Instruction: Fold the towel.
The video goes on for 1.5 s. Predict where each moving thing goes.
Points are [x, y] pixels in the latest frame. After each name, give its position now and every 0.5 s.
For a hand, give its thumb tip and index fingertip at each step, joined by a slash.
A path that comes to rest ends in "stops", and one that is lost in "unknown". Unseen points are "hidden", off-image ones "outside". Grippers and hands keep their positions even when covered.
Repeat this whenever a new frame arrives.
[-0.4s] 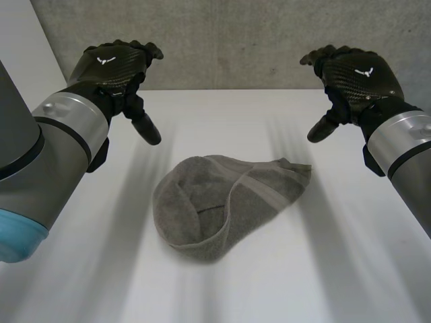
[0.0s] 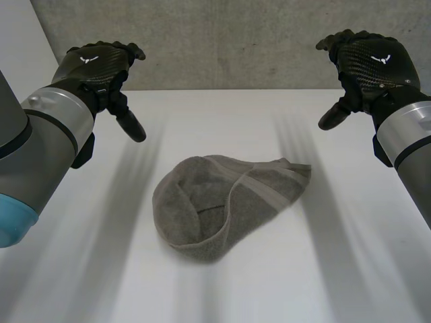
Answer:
left hand: [141, 139]/[143, 58] [127, 190]/[141, 122] [148, 202]/[166, 144] [168, 213]/[191, 165]
right hand: [323, 127]/[318, 47] [290, 161]/[261, 102] [274, 182]/[247, 138] [259, 203]/[234, 175]

